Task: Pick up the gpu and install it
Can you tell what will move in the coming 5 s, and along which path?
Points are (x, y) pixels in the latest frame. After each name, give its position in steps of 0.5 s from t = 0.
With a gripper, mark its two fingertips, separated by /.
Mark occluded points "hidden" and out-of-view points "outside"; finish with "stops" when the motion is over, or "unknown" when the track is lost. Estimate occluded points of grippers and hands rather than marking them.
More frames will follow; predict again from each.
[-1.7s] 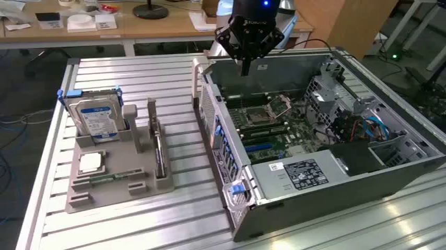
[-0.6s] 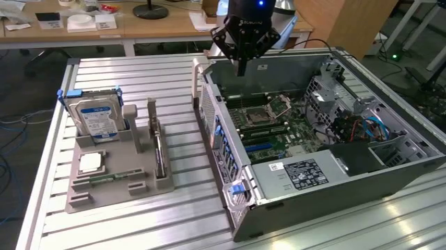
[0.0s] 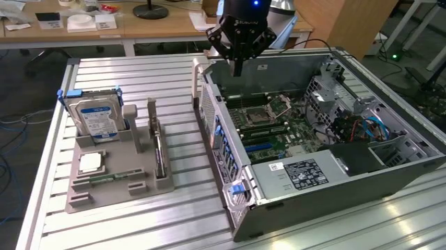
black two-finger gripper: (235, 76)/(239, 76) (228, 77)/(233, 77) (222, 77)/(226, 77) (215, 78)/(219, 78) (206, 78)/(210, 78) (198, 79)/(203, 79) (189, 80)/(194, 80) (181, 81)/(186, 81) (173, 81)/(178, 81) (166, 82)/(170, 82) (158, 83)/(163, 83)

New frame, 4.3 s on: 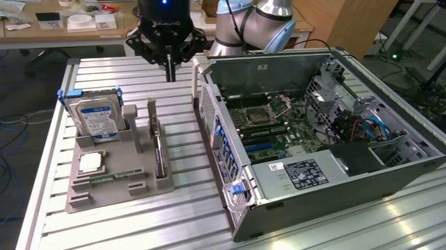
black two-finger gripper: (169, 82)/(174, 82) (161, 83)/(166, 82) (153, 83)/(158, 83) (145, 84)/(151, 83) (138, 84)/(143, 84) (134, 85)/(141, 84) (132, 85)/(142, 84) (131, 85)/(144, 84) (129, 85)/(145, 84) (124, 85)/(151, 83) (120, 85)/(154, 82)

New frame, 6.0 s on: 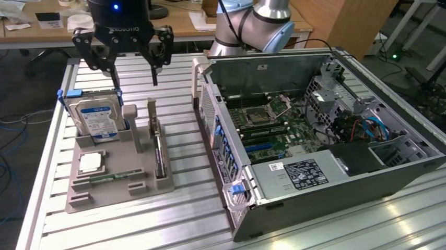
black two-finger gripper: (118, 89)/(155, 85) (120, 94)/(158, 90) (123, 99)/(160, 95) (125, 106)/(162, 101) (126, 112)/(163, 107) (127, 116)/(164, 111) (130, 120)/(165, 114) (132, 123)/(167, 117) (133, 126)/(168, 120) stops

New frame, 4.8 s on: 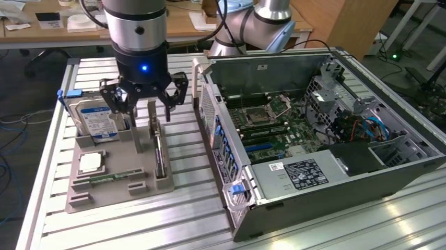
black two-finger gripper: (134, 127)/(169, 122) (135, 130)/(170, 125) (137, 133)/(171, 128) (138, 136)/(172, 131) (139, 139)/(173, 135) (141, 142)/(173, 137) (142, 143)/(175, 138) (142, 146)/(174, 141) (142, 148)/(174, 144) stops

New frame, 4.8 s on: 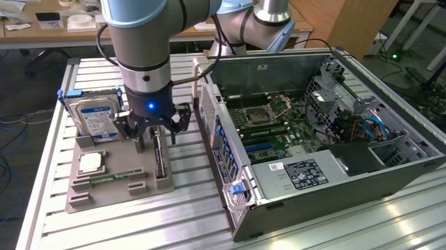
black two-finger gripper: (142, 149)/(174, 144) (143, 150)/(174, 146) (143, 152)/(174, 148) (143, 155)/(174, 151) (144, 157)/(173, 152) (144, 159)/(173, 154) stops

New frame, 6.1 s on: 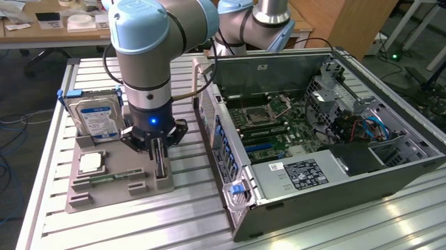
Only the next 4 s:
graphics card with metal bracket: (157, 141) (157, 141) (157, 141) (157, 141) (157, 141) (157, 141) (156, 137) (155, 132) (155, 128)
black two-finger gripper: (151, 160)/(167, 157) (151, 160)/(167, 157) (153, 160)/(166, 157) (154, 160)/(165, 157) (154, 160)/(165, 157) (154, 160)/(165, 157) (153, 155)/(165, 153) (152, 150)/(164, 148) (152, 147)/(164, 144)

